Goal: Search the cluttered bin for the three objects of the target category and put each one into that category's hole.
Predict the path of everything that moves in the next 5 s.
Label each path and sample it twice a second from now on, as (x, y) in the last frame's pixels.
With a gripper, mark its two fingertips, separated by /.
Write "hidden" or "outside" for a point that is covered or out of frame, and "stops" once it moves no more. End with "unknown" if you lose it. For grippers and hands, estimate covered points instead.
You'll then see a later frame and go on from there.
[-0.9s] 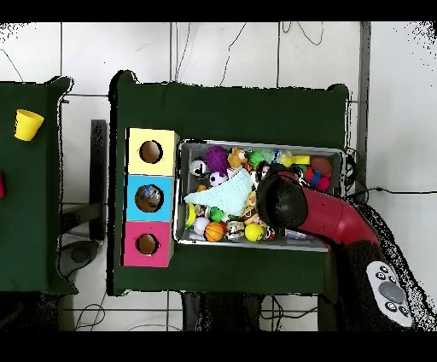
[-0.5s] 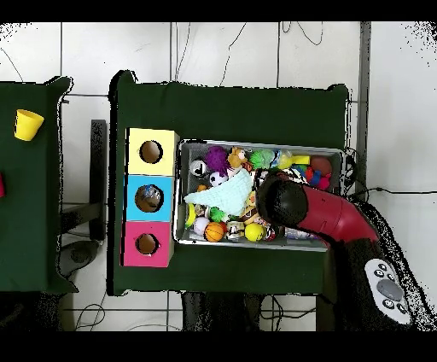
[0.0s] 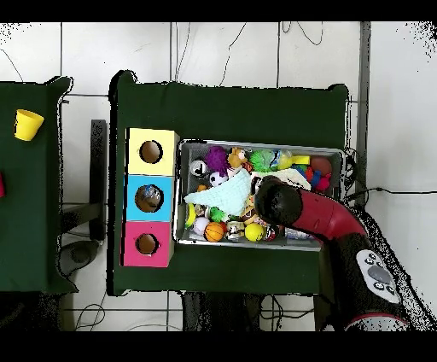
gripper: (262, 181)/(275, 183) (263, 178)/(275, 180) (269, 168)/(282, 170) (266, 169)/(278, 171) (259, 172)/(272, 174) (265, 161)/(278, 162) (271, 149)/(285, 151) (270, 147)/(284, 149) (267, 145)/(280, 147) (265, 146)/(278, 148) (263, 150)/(276, 152)

